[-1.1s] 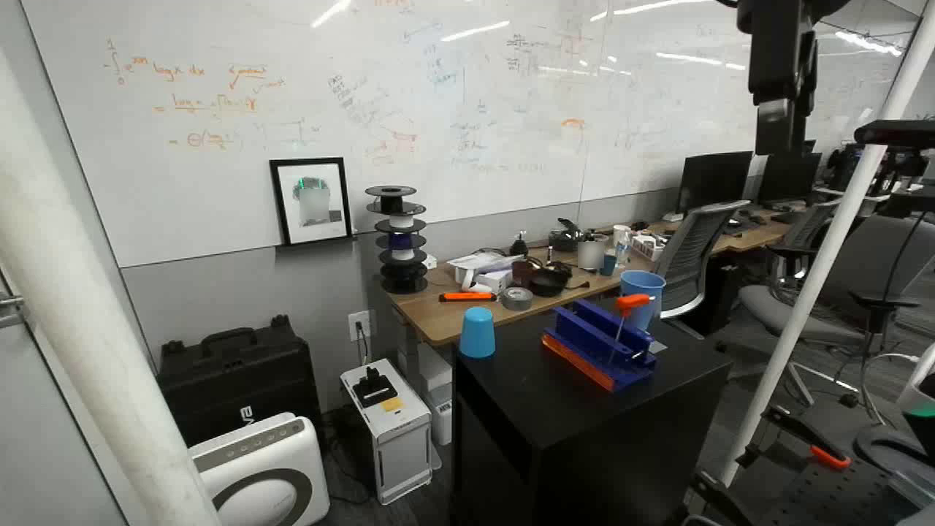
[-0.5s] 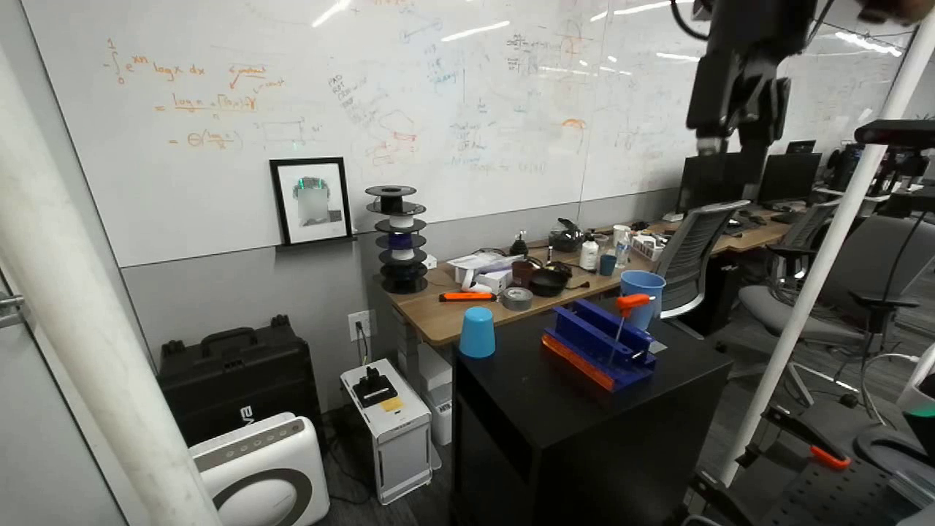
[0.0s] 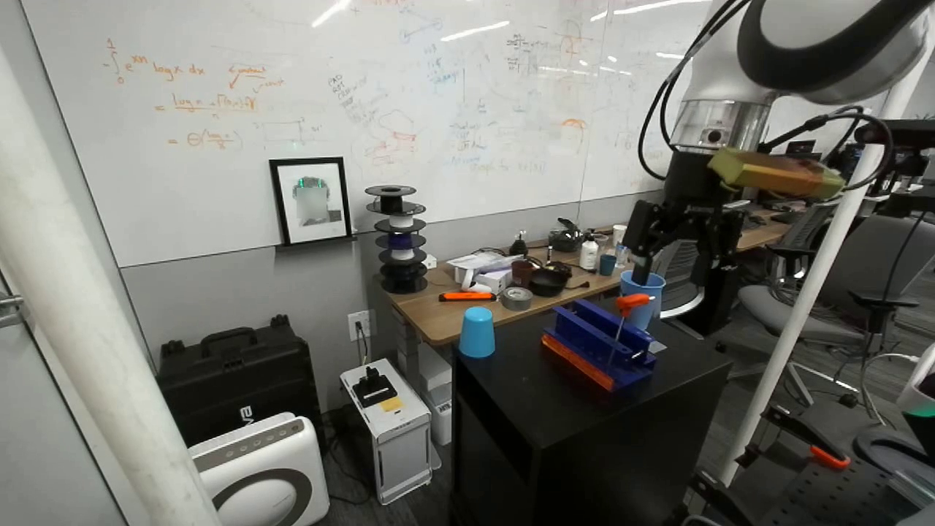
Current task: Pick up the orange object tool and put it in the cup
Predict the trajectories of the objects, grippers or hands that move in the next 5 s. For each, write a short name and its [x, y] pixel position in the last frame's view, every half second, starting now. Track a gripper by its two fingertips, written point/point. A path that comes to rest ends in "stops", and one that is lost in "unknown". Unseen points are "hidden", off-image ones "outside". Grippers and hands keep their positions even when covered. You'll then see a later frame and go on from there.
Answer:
orange T-handle hex key: [624, 320] [624, 320] [621, 320] [620, 322] [620, 321] [619, 319] [616, 317] [625, 307] [681, 263] [734, 201] [682, 193]
gripper: [694, 283]/[640, 283] [650, 279]/[600, 265] [632, 307]/[586, 287] [627, 339]/[579, 320] [633, 333]/[585, 313] [636, 323]/[602, 307] [623, 323]/[614, 319] [622, 304]/[613, 301] [685, 260]/[675, 258] [738, 198]/[729, 198] [687, 191]/[679, 190]

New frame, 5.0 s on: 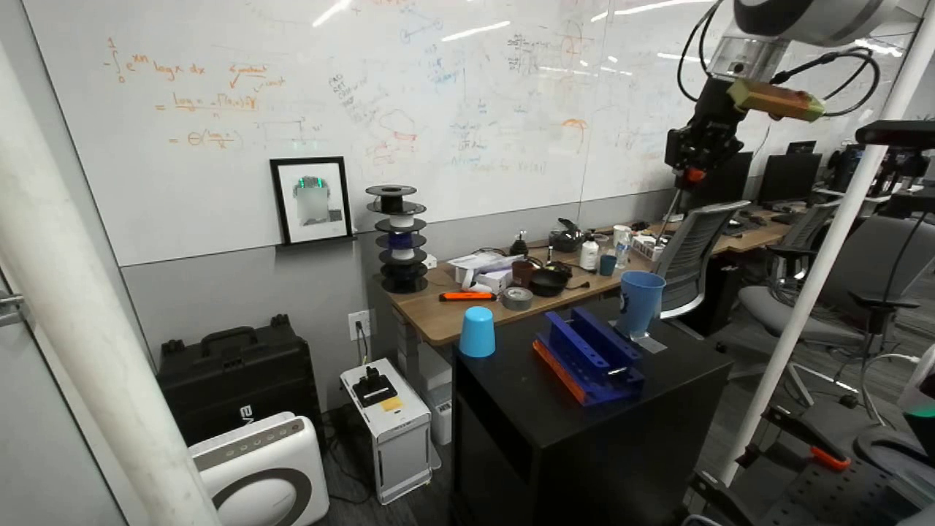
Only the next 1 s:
orange T-handle hex key: [682, 193] [661, 238] [651, 272]
gripper: [687, 191]/[679, 190] [660, 237]/[653, 236] [670, 256]/[654, 254]

